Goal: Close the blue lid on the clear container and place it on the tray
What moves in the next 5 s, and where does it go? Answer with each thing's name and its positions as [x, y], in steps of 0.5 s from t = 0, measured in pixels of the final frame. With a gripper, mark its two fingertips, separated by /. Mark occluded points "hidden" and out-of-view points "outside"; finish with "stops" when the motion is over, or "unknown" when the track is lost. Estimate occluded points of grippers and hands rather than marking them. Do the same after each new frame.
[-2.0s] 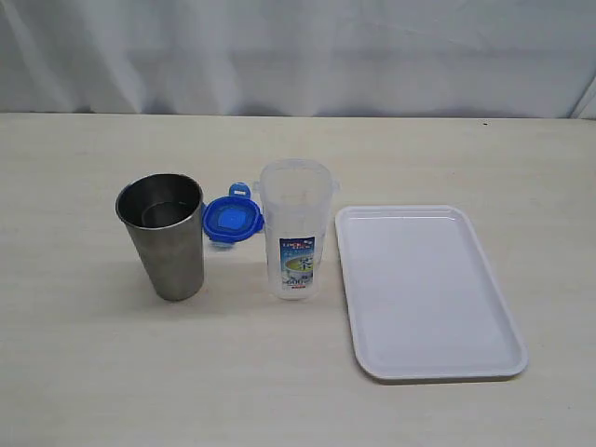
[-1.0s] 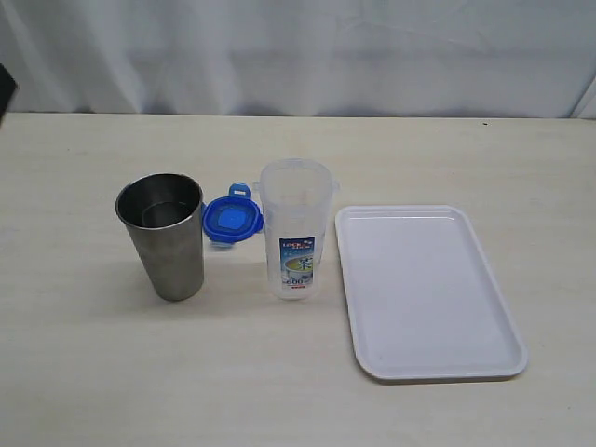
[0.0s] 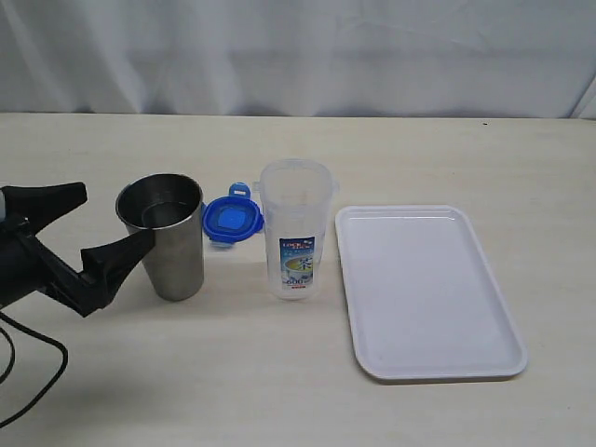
stainless steel cup: [164, 235] [164, 235] [164, 235] [164, 235] [164, 233] [163, 230] [163, 199] [196, 131] [236, 107] [256, 103] [262, 103]
robot's left gripper: [85, 190]/[151, 236] [116, 217]/[170, 263] [136, 219]/[184, 264] [165, 192]/[210, 241] [162, 188]/[210, 234] [167, 196]/[204, 231] [168, 185]/[205, 219] [197, 89]/[236, 119] [254, 65]/[292, 105] [266, 78]/[296, 128] [276, 70]/[301, 130]

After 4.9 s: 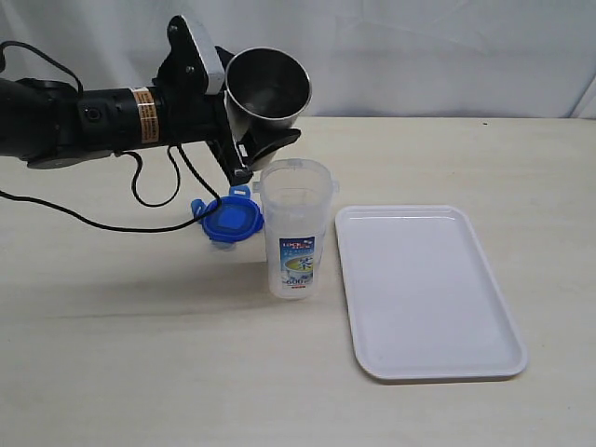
robot's left gripper: [274, 71]/[300, 129] [278, 67]/[299, 131] [279, 65]/[297, 133] [281, 64]/[295, 134] [282, 63]/[294, 134] [283, 63]/[293, 134] [284, 63]/[292, 134] [284, 63]/[292, 134] [279, 66]/[297, 133] [279, 67]/[287, 137] [280, 67]/[284, 137]

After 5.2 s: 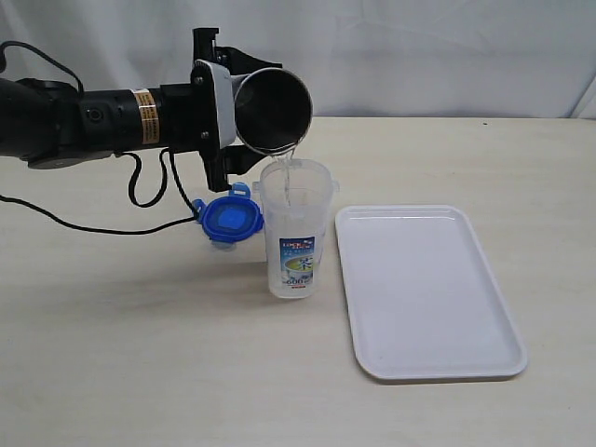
stainless steel cup: [269, 108] [259, 100] [222, 94] [161, 94] [166, 106] [132, 102] [138, 103] [143, 104] [147, 105] stops
robot's left gripper: [281, 67]/[284, 137] [275, 69]/[290, 137] [209, 52]/[251, 91] [155, 65]/[198, 79] [153, 82]/[195, 90] [119, 78]/[162, 85] [127, 79]/[169, 88] [133, 79]/[174, 89] [141, 75]/[185, 88] [142, 74]/[186, 87] [142, 80]/[185, 91]

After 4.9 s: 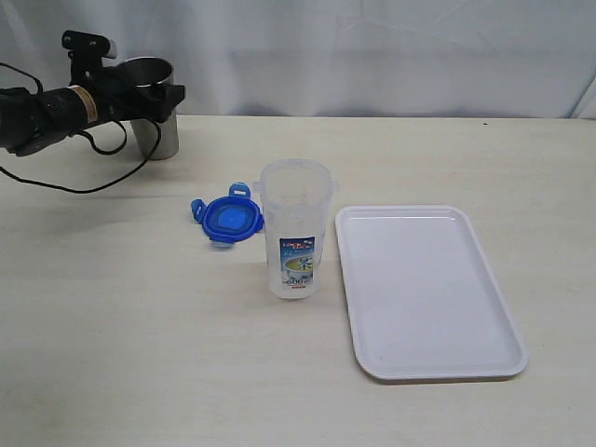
robot's left gripper: [143, 78]/[186, 91] [144, 85]/[185, 98] [135, 105]/[178, 118] [111, 127]/[153, 137] [73, 127]/[120, 136] outside/[27, 45] outside [78, 50]/[106, 48] outside/[23, 91] [64, 156]/[92, 159] [158, 204]/[178, 204]

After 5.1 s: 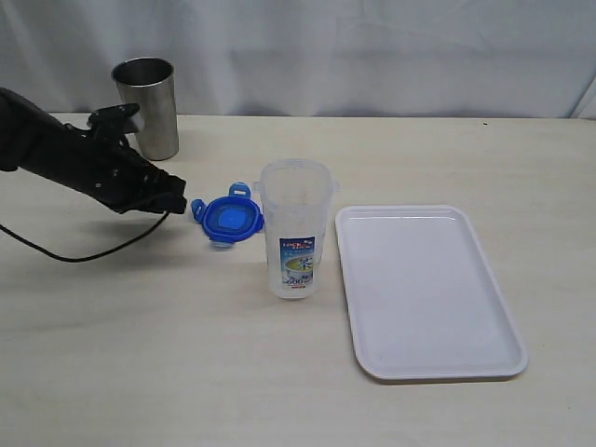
blue plastic lid: [231, 218] [234, 218] [236, 219] [236, 221] [236, 223] [235, 200] [232, 140] [229, 79] [271, 68] [297, 76] [283, 87]
robot's left gripper: [170, 203]/[190, 205] [197, 200]/[218, 205] [197, 207]/[219, 211] [197, 207]/[220, 210] [209, 208]/[212, 208] [216, 191]/[218, 192] [206, 121]/[209, 122] [219, 44]/[221, 46] [264, 34]/[265, 38] [298, 38]/[299, 41] [256, 51]/[257, 55]

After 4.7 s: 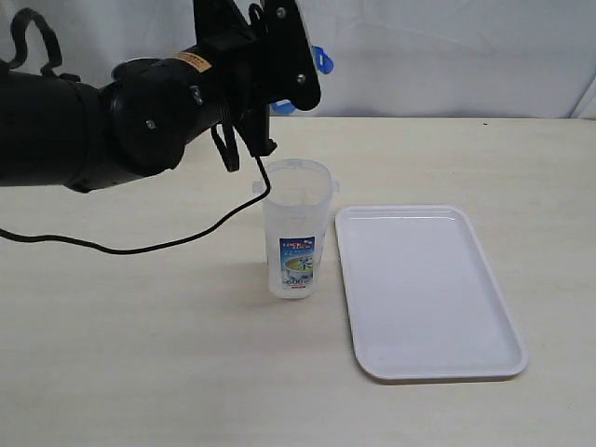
blue plastic lid: [285, 73] [281, 97] [284, 104] [287, 111] [291, 118] [296, 123] [301, 127] [302, 129] [306, 128] [305, 136] [304, 118]
robot's left gripper: [278, 37]/[279, 41] [281, 63]/[282, 67] [282, 88]/[282, 91] [290, 81]/[291, 85] [290, 81]/[291, 85] [301, 86]/[302, 90] [308, 91]/[309, 95] [305, 93]/[305, 96] [311, 88]/[312, 91] [313, 105]/[313, 109] [311, 92]/[311, 96]

